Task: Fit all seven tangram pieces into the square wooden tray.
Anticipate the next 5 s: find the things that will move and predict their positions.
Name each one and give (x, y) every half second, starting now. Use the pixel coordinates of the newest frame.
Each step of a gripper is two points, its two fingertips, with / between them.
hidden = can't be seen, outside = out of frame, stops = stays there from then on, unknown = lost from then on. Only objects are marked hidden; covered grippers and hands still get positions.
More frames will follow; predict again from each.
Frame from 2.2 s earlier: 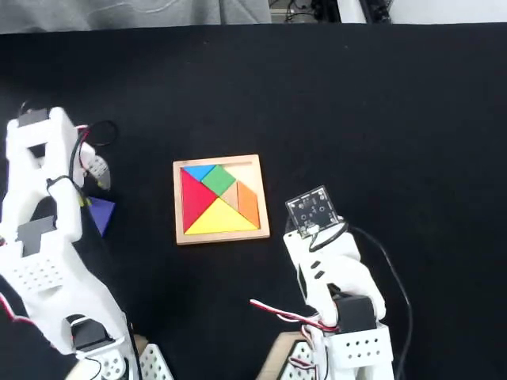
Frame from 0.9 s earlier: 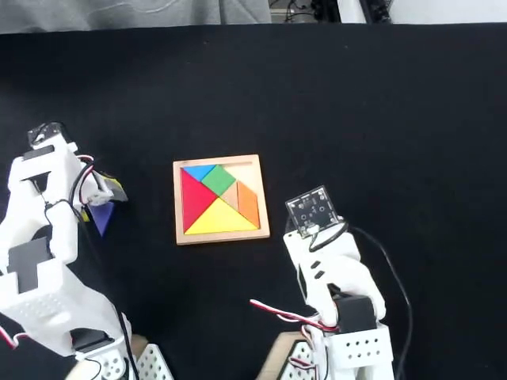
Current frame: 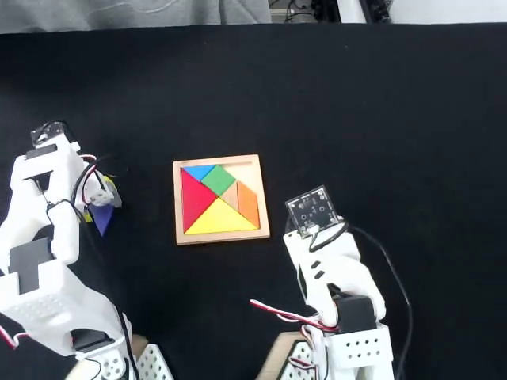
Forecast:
purple triangle tangram piece: (100, 211) (110, 189) (195, 169) (233, 158) (242, 162) (250, 168) (253, 169) (253, 169) (252, 171) (250, 174) (246, 174)
left gripper: (117, 205)/(90, 220) (129, 181)/(99, 195) (213, 161)/(184, 174) (249, 151)/(222, 165) (256, 154)/(231, 168) (265, 158)/(238, 173) (278, 138)/(234, 160) (288, 133)/(248, 152) (283, 141)/(256, 154) (268, 140)/(249, 149) (276, 155)/(255, 160)
right gripper: (295, 222)/(307, 219) (295, 222)/(307, 219) (325, 210)/(338, 209) (343, 201)/(355, 202) stops

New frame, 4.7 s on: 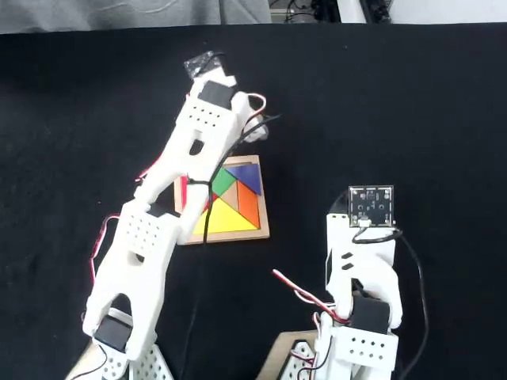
left gripper: (261, 136)/(244, 144) (285, 167)/(262, 170) (287, 152)/(261, 157) (248, 90)/(220, 97) (106, 16)/(64, 19) (45, 4)/(3, 7) (9, 48)/(0, 65) (0, 162)/(0, 182) outside (55, 188)/(1, 203) (67, 148)/(2, 166)
right gripper: (343, 199)/(356, 201) (343, 199)/(356, 201) (343, 199)/(356, 201) (343, 199)/(356, 201) (340, 201)/(352, 202) (326, 206)/(339, 206) stops

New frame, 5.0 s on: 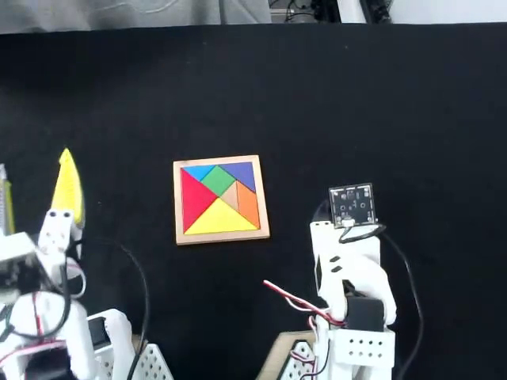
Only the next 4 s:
left gripper: (67, 148)/(2, 166) (90, 179)/(40, 191) (113, 209)/(77, 216) (136, 240)/(115, 241) (129, 245)/(113, 247) stops
right gripper: (326, 206)/(338, 206) (320, 219)/(332, 218) (313, 232)/(326, 230) (307, 245)/(320, 241) (323, 247)/(336, 248) stops

